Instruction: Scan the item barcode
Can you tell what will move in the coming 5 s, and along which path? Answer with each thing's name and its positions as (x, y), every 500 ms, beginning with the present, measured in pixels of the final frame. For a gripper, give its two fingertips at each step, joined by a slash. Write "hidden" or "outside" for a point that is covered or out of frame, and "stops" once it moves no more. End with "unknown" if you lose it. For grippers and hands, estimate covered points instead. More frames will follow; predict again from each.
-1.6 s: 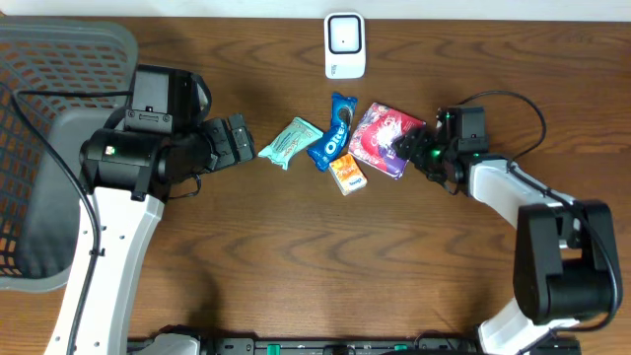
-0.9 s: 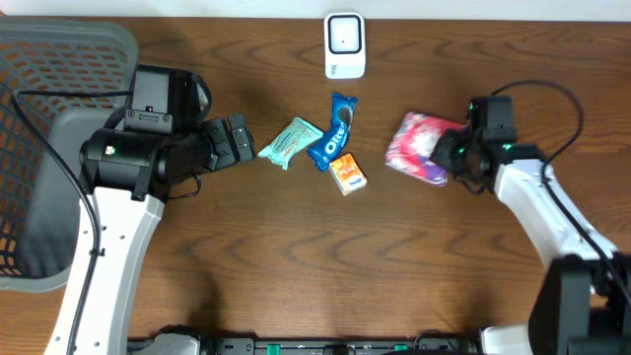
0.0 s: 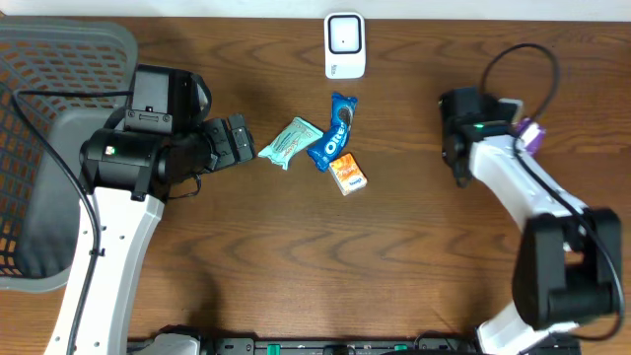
pink and purple package: (511, 136) (475, 139) (447, 141) (447, 141) (447, 141) (447, 141) (447, 141) (449, 137) (467, 118) (470, 108) (446, 120)
robot's right gripper: (512, 155)/(512, 155) (422, 133)/(451, 132) (452, 106)/(505, 113) (497, 117)/(546, 131) (517, 123)/(569, 130) (504, 131)/(547, 138) (487, 131)/(518, 137) (462, 151)/(469, 153) (485, 127)/(486, 127) (484, 122)/(485, 122) (404, 119)/(437, 112)

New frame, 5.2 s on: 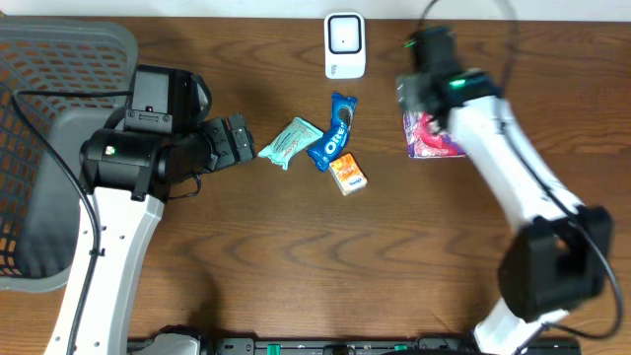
pink and purple package: (437, 126) (437, 126) (437, 126) (437, 126) (437, 126) (429, 128) (425, 124) (421, 119) (401, 89) (363, 31) (375, 21)
robot's right gripper: (416, 87)/(466, 85) (472, 106)/(518, 117) (444, 129)/(477, 139) (441, 140)/(469, 149) (443, 133)/(464, 141) (441, 133)/(453, 138) (432, 137)/(454, 146) (435, 139)/(435, 139) (416, 80)/(416, 80) (363, 27)/(364, 27) (363, 29)/(363, 30)

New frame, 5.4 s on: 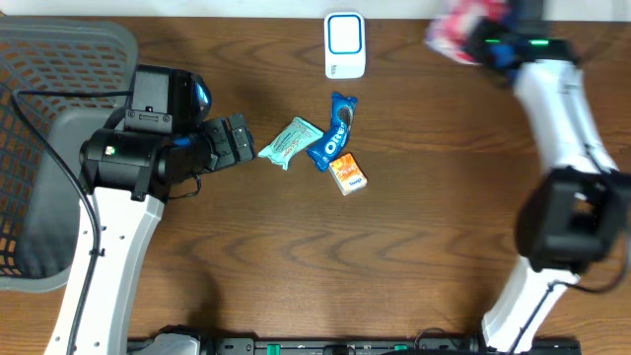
pink and purple package: (467, 30) (614, 105) (615, 139) (615, 160) stops
blue Oreo packet: (334, 132) (334, 132) (334, 132) (334, 132) (334, 132) (334, 132) (331, 131) (330, 126) (339, 116) (322, 141) (317, 146)
robot's right gripper: (473, 42)/(473, 43) outside (597, 122)/(617, 147) (517, 38)/(559, 54) (369, 83)/(398, 84) (336, 115)/(357, 120) (327, 125)/(339, 128) (330, 118)/(330, 118) (342, 106)/(342, 106) (312, 141)/(312, 141) (315, 140)/(315, 140)

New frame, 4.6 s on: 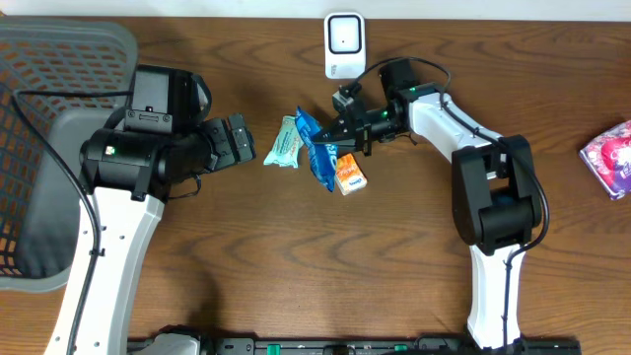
blue Oreo packet: (317, 148) (317, 146) (336, 83) (348, 48) (369, 46) (522, 74) (577, 118) (582, 128) stops
robot's right gripper: (314, 141)/(314, 141) (315, 139)/(315, 139) (324, 79)/(324, 79) (354, 30)/(354, 30) (369, 40)/(369, 40) (542, 58)/(542, 58) (581, 92)/(604, 115) (525, 69)/(546, 87) (378, 96)/(397, 101) (298, 123)/(320, 127) (289, 138)/(309, 146)

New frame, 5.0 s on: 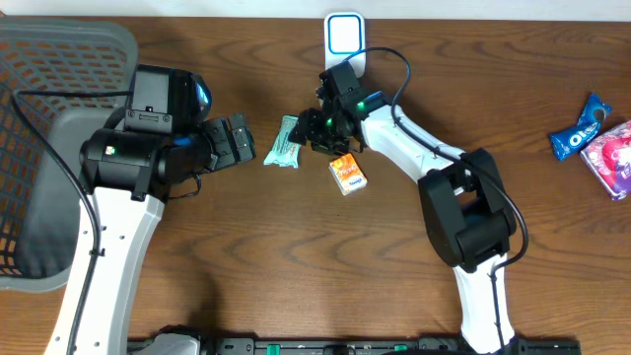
mint green packet: (291, 141) (286, 143) (294, 130) (320, 129) (402, 143) (402, 144) (404, 145) (407, 146) (411, 149) stops
robot's right gripper: (289, 138)/(309, 146) (285, 150)/(286, 150) (291, 138)/(291, 138) (321, 136)/(321, 137) (392, 140)/(415, 149) (414, 125)/(439, 128) (401, 130)/(405, 129) (418, 149)/(418, 149) (418, 140)/(429, 138) (391, 144)/(411, 139) (403, 153)/(416, 150)

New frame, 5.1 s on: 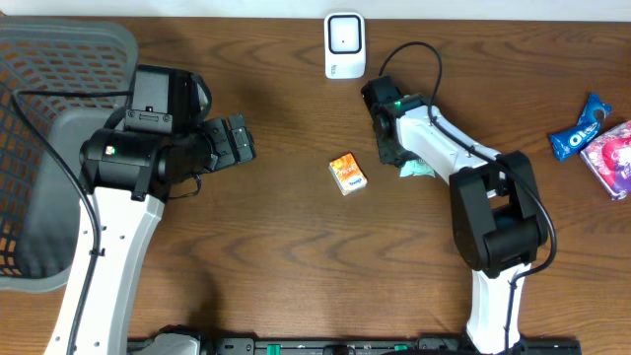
mint green packet: (413, 152) (376, 134) (393, 147) (405, 153) (411, 158) (416, 163) stops
robot's right gripper: (407, 153)/(413, 151) (369, 135)/(372, 136) (393, 143)/(398, 149) (427, 131)/(440, 139) (411, 145)/(411, 145) (413, 162)/(413, 163) (418, 151)/(437, 154) (423, 175)/(432, 176) (420, 137)/(436, 139) (399, 155)/(421, 153) (398, 167)/(416, 166)

